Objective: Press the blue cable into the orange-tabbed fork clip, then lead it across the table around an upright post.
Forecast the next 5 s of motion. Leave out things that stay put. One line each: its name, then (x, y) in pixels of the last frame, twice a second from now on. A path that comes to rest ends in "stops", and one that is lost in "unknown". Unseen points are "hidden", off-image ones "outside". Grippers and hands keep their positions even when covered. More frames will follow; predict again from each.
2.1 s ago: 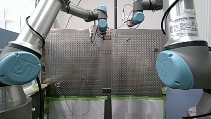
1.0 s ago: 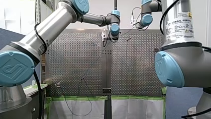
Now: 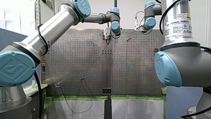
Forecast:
blue cable: (93, 74) (94, 74) (94, 76) (95, 77) (97, 74) (99, 72) (100, 71) (102, 71) (103, 70) stops
robot's left gripper: (118, 33) (118, 35) (120, 40) (119, 44) (119, 46) (118, 46) (118, 46) (117, 46) (117, 46) (117, 48) (118, 49)
robot's right gripper: (144, 29) (144, 36) (143, 36) (143, 49) (143, 59) (145, 67) (149, 76) (154, 82) (157, 90) (159, 91) (161, 91)

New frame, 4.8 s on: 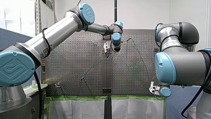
robot's left gripper: (117, 49) (117, 47) (119, 49) (119, 42) (122, 35) (123, 34) (126, 32) (126, 32) (126, 31) (122, 34) (117, 34)

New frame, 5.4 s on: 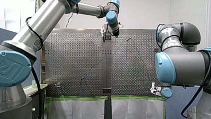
robot's left gripper: (117, 34) (117, 33) (115, 27) (113, 20) (112, 21) (112, 27) (111, 34) (109, 43) (105, 53) (103, 58) (99, 62)

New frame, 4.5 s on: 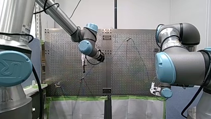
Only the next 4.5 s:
robot's left gripper: (103, 58) (99, 62) (98, 59) (98, 64) (92, 69) stops

